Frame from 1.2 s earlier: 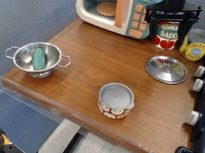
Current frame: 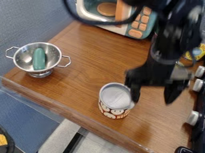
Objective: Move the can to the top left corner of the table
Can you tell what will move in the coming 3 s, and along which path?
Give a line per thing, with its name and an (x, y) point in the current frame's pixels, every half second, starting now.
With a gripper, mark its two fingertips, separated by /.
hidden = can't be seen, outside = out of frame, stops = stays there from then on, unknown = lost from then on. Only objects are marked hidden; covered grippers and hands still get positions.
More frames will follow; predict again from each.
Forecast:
short mushroom can with gray lid: (116, 101) (116, 101) (115, 99) (114, 90) (108, 72) (99, 53) (94, 42)
black robot gripper: (135, 102)/(168, 104) (115, 119)/(149, 121) (104, 121)/(137, 121) (105, 111)/(134, 110) (103, 90)/(128, 86) (98, 67)/(119, 61) (95, 53)/(114, 46)

